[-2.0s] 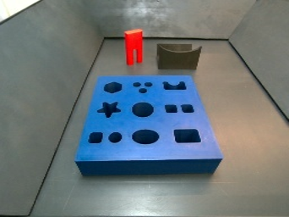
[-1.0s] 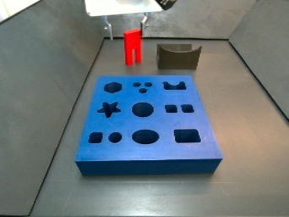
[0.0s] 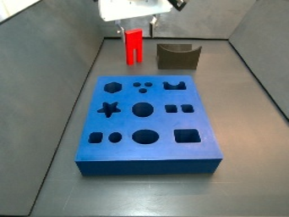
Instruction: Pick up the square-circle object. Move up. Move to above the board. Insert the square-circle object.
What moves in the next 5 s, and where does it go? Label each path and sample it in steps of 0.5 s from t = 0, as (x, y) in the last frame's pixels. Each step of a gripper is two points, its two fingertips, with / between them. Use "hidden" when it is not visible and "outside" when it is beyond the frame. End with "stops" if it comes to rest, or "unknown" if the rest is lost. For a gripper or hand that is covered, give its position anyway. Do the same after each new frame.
red two-pronged square-circle peg: (134, 46) (134, 46) (134, 45) (134, 45) (135, 36) (137, 25) (138, 14) hidden hidden hidden hidden
gripper: (151, 37)/(127, 42) (147, 41)/(123, 46) (140, 43)/(129, 45) (141, 42)/(130, 44) (140, 42)/(129, 44) (141, 27)/(129, 29) (145, 9)/(133, 12) outside outside outside outside

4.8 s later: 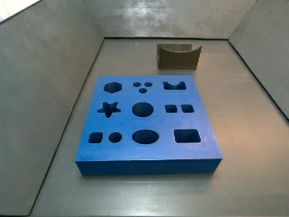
red two-pronged square-circle peg: hidden hidden hidden hidden (138, 12) (137, 43) (135, 81) (123, 88) (111, 99) (107, 106) (106, 106)
gripper: outside outside outside outside outside (153, 39)/(128, 37) (152, 84)/(127, 83) (134, 81)/(107, 81) (129, 100)/(103, 100) (124, 104)/(97, 105) (122, 103)/(95, 104)

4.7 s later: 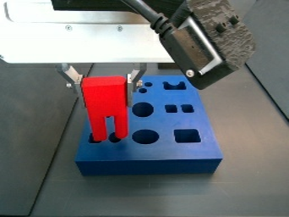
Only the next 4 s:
red two-pronged square-circle peg: (106, 106) (105, 106) (104, 106) (103, 109) (101, 111) (100, 113) (100, 118) (100, 125) (102, 130)
gripper: (123, 103)/(97, 104) (122, 103)/(95, 103) (122, 102)/(96, 102) (119, 108)/(94, 108) (117, 109)/(92, 108) (115, 110)/(91, 109) (116, 117)/(92, 115) (114, 123)/(90, 122) (121, 129)/(98, 129)

